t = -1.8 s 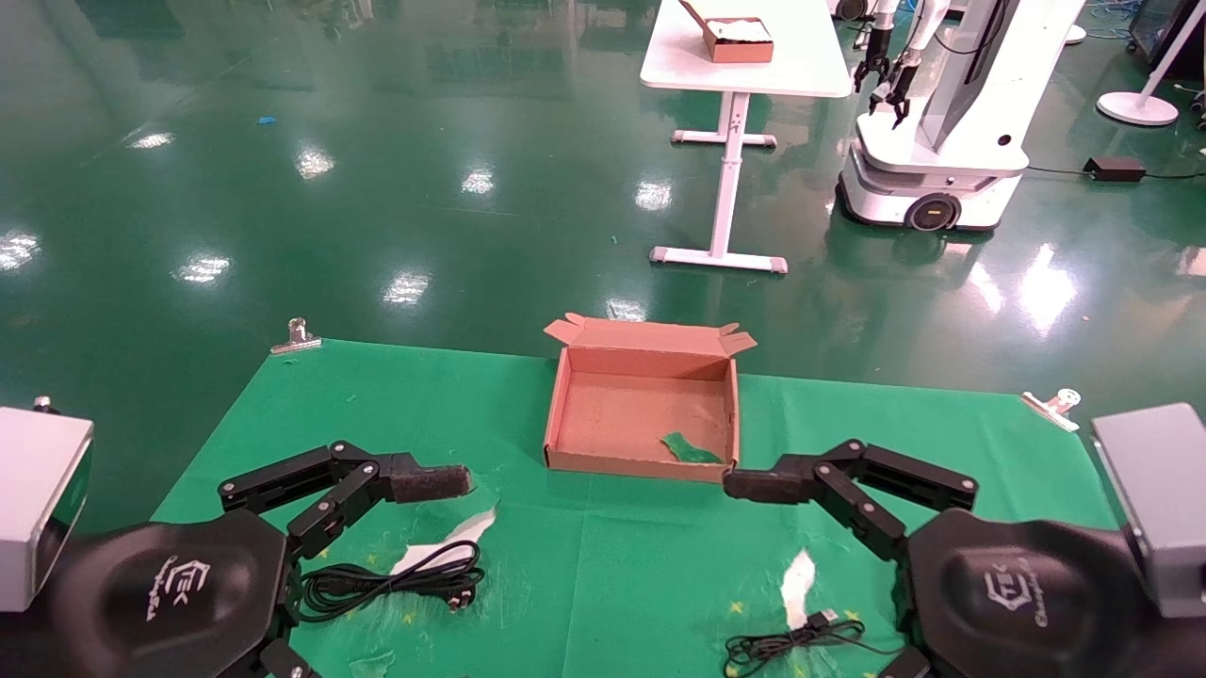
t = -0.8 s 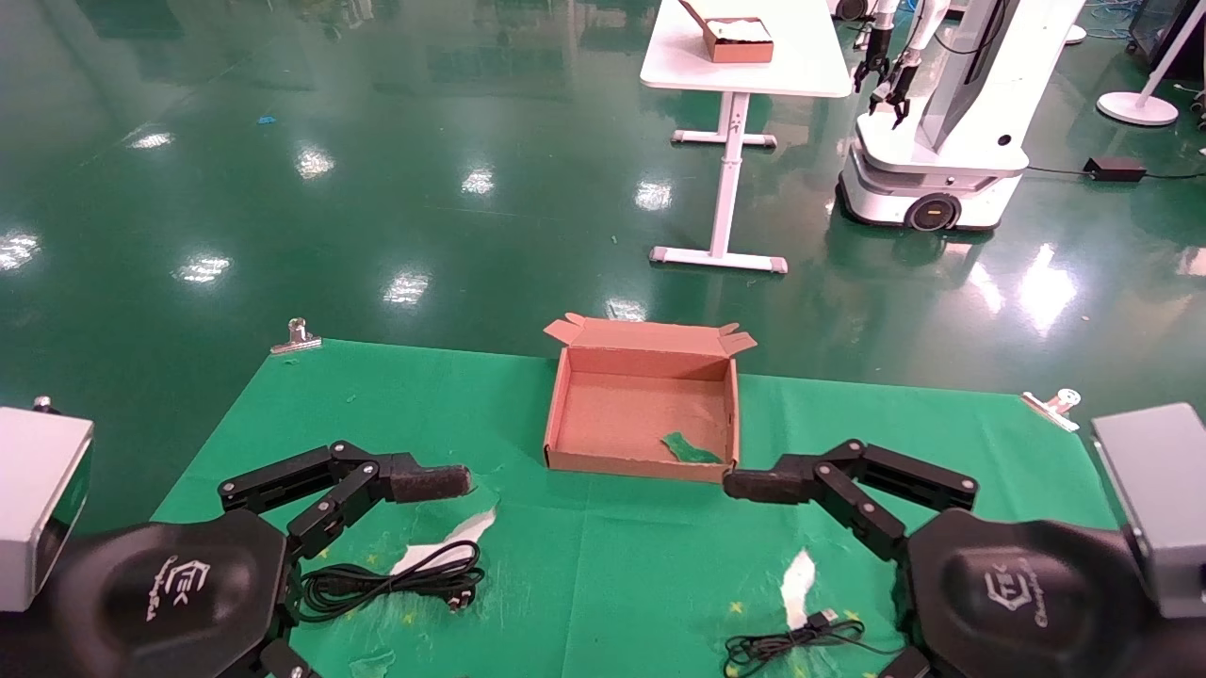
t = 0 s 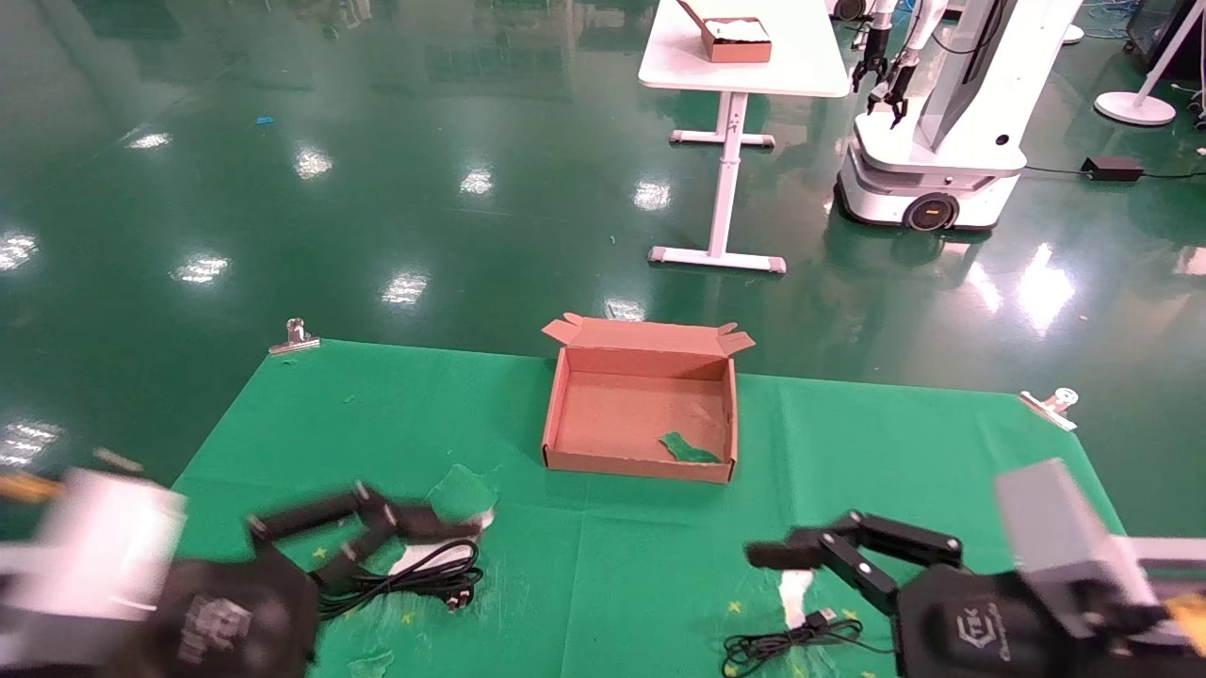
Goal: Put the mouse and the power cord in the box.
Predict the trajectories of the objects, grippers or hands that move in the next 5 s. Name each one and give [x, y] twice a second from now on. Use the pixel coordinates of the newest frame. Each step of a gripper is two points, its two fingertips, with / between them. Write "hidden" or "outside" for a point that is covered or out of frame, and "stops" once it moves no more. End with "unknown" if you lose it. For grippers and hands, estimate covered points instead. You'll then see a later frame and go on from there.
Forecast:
robot's left gripper: outside/[465, 590] outside/[438, 603] [415, 647]/[412, 562] [406, 596]/[399, 524] [398, 591]/[391, 520] [398, 590]/[392, 520] [398, 590]/[392, 520] [398, 589]/[392, 520] [400, 583]/[395, 526] [401, 570]/[399, 539] [401, 560]/[400, 549]
robot's right gripper: outside/[759, 555] outside/[797, 577] outside/[800, 585] outside/[810, 595] outside/[814, 620] outside/[849, 626] [798, 663]/[793, 582] [789, 643]/[784, 567] [788, 641]/[784, 576] [784, 627]/[782, 594] [782, 616]/[781, 606]

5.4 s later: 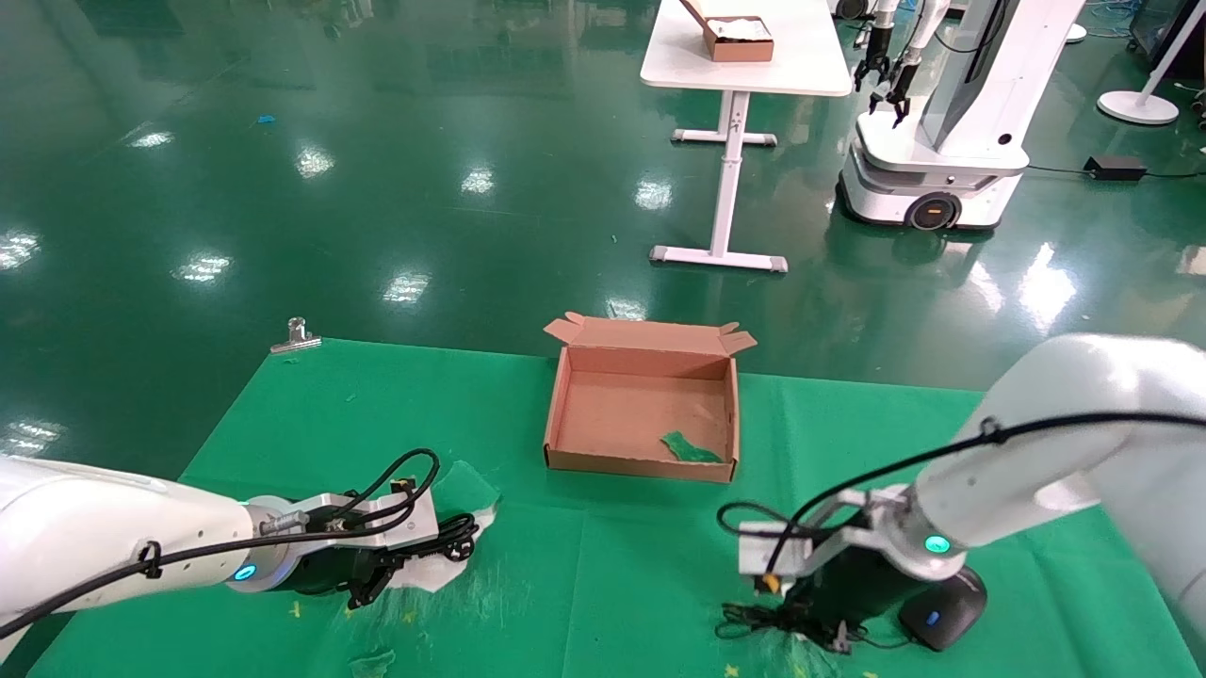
black bundled power cord: [386, 559] [481, 463] [634, 386] [675, 394] [648, 436] [643, 444] stops
black wired mouse: [906, 610] [904, 541] [898, 477] [889, 451] [864, 449] [781, 405] [698, 375] [639, 380] [650, 390] [661, 399] [669, 405]
robot's left gripper: [401, 551]/[400, 542] [490, 463]/[488, 453] [644, 381]/[642, 371] [682, 379]/[682, 369] [633, 358]/[630, 339] [457, 303]/[432, 264] [427, 327]/[385, 271] stops
robot's right gripper: [790, 588]/[790, 582] [828, 483]/[828, 477] [879, 397]/[879, 391] [903, 384]/[903, 377] [866, 377]/[866, 370] [768, 338]/[768, 332] [649, 282]/[648, 276] [601, 315]/[600, 309] [640, 359]/[639, 354] [654, 368]/[653, 358] [638, 426]/[639, 394]

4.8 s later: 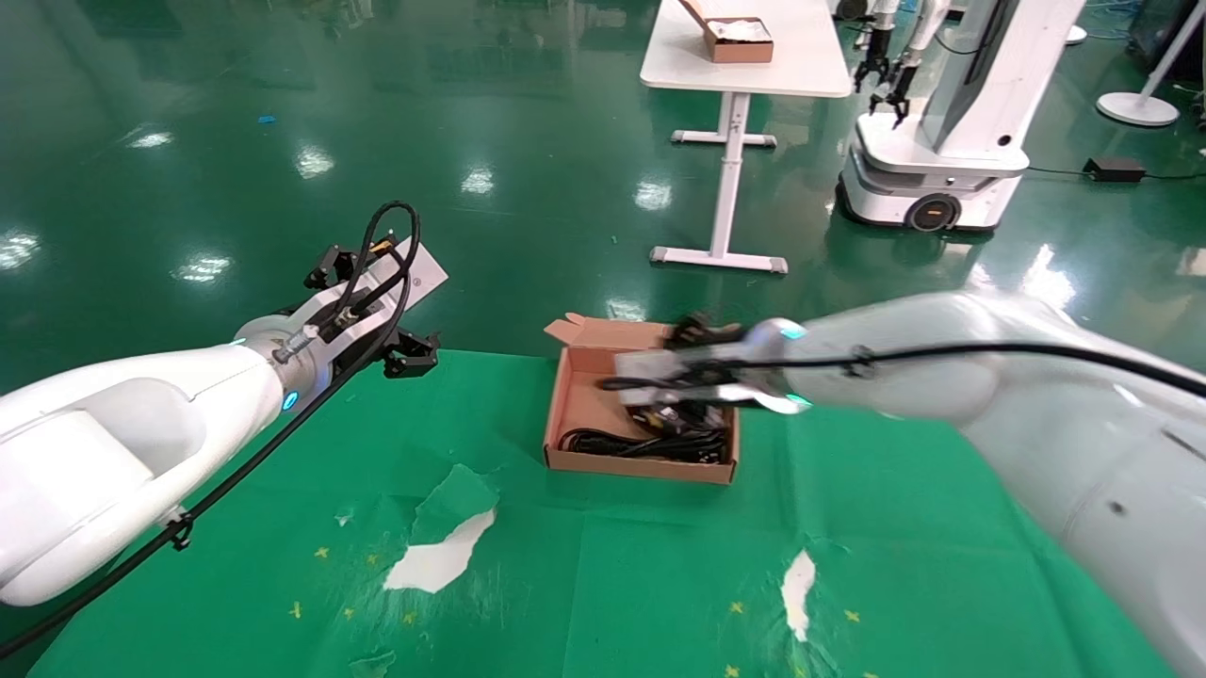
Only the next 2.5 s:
robot's left gripper: [427, 331]/[382, 270] [427, 331]/[382, 270] [415, 390]/[371, 333] [431, 524]/[391, 468] [481, 616]/[449, 546] [508, 656]/[490, 547]
robot's right gripper: [646, 397]/[645, 374] [617, 480]/[629, 428] [607, 517]/[635, 442] [644, 543]/[674, 444] [724, 631]/[736, 478] [735, 649]/[745, 486]

